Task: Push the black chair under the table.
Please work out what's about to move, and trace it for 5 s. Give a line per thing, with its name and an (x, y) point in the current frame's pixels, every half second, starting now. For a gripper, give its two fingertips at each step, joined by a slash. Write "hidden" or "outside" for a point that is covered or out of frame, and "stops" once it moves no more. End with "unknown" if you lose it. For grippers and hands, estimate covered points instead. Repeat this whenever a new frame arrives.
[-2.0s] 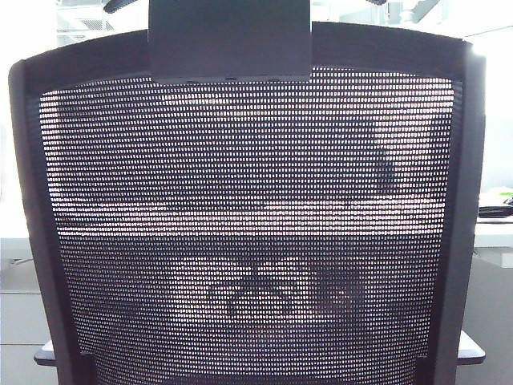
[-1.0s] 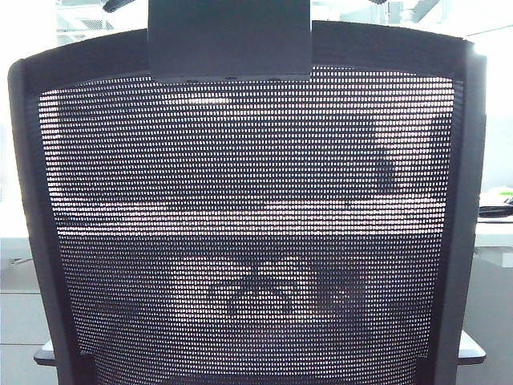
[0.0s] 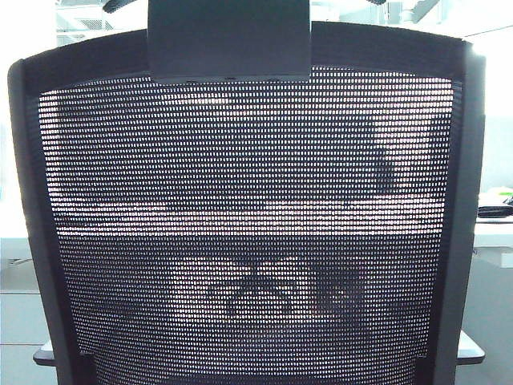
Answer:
left gripper: outside (75, 6)/(74, 1) (51, 144)/(52, 137) (73, 134)/(73, 128) (74, 133)/(74, 126) (65, 141)/(65, 134) (65, 133)/(65, 126) (64, 131)/(64, 124) (68, 126)/(68, 121) (80, 140)/(80, 134) (101, 145)/(100, 139)
right gripper: outside (465, 59)/(461, 54) (358, 71)/(353, 59) (388, 108)/(385, 99) (437, 106)/(434, 98) (448, 99)/(445, 92) (445, 94)/(442, 88) (434, 95)/(432, 88) (408, 109)/(407, 102) (401, 112)/(399, 106) (384, 118)/(383, 112)

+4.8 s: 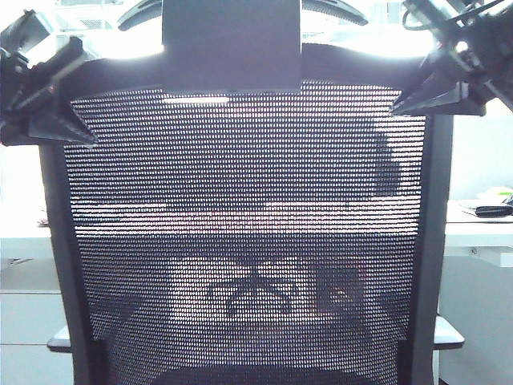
black mesh office chair: (247, 214) (242, 216) (239, 217) (237, 218) (236, 219) (233, 220) (231, 222) (229, 225) stops
left gripper: (96, 144)/(95, 139) (108, 145)/(107, 139) (112, 144)/(111, 139) (119, 145)/(118, 140) (127, 147)/(126, 142) (127, 150)/(126, 145) (130, 152)/(129, 147) (135, 154)/(133, 149) (142, 158)/(141, 153) (148, 163)/(146, 159) (146, 149)/(144, 144)
right gripper: (392, 115)/(391, 109) (371, 123)/(371, 118) (360, 128)/(360, 123) (352, 131)/(352, 126) (347, 133)/(347, 128) (338, 136)/(339, 132) (332, 143)/(333, 138) (325, 150)/(326, 145) (316, 157)/(317, 152) (312, 158)/(313, 153) (326, 142)/(327, 137)

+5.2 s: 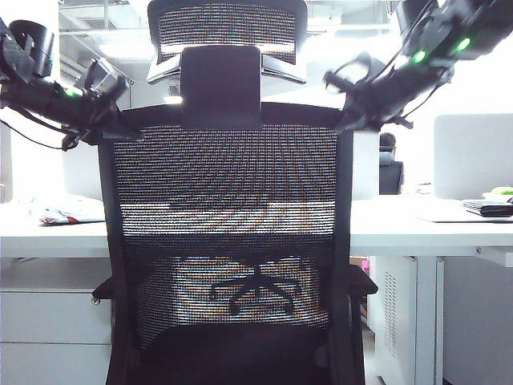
left gripper: (143, 139)/(143, 134) (129, 109)/(128, 104) (97, 22)/(95, 17) outside outside outside outside outside outside outside outside
right gripper: (334, 132)/(335, 128) (352, 104)/(353, 99) (380, 30)/(381, 25) outside outside outside outside outside outside outside outside

